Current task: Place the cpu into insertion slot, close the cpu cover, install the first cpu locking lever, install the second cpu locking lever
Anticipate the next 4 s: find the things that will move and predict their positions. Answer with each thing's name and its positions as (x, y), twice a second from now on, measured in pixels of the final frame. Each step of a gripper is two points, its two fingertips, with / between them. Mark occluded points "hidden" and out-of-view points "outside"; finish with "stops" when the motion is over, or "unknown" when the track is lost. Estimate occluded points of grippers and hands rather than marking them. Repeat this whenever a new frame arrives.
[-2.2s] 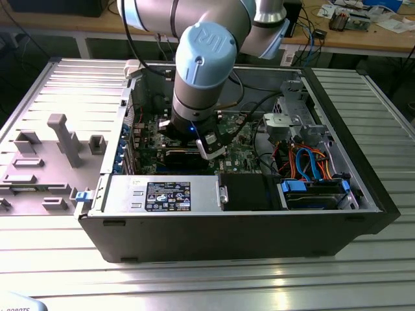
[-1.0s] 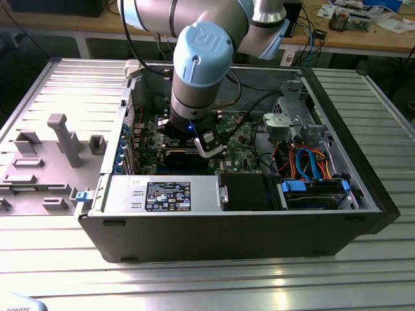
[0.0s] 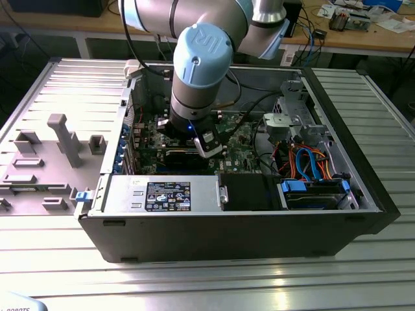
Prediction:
gripper: (181, 149)/(181, 149) (181, 149)/(181, 149) (181, 149)/(180, 149) (180, 149)/(180, 149) (179, 148)/(179, 148) (178, 147)/(178, 147) (178, 145)/(178, 145) (178, 142)/(177, 142) (177, 138)/(177, 138)

